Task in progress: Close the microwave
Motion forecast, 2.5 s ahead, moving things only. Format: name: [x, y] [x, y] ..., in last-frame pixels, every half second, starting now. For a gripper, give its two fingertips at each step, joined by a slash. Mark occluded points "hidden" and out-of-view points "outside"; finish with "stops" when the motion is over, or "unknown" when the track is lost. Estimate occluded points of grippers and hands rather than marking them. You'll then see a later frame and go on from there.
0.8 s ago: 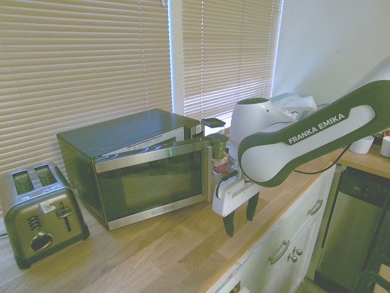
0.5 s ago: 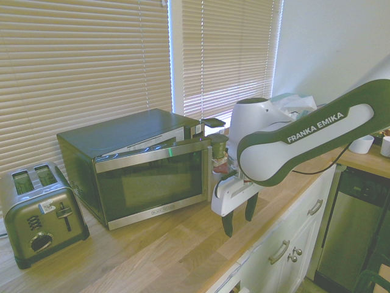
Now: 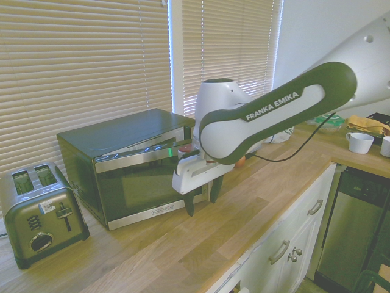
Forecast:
robot gripper: [191, 216]/[213, 203] [178, 196]/[202, 186] [165, 177]/[191, 169] [153, 158]/[181, 153] [156, 159]/[183, 153] [159, 160]/[186, 153]

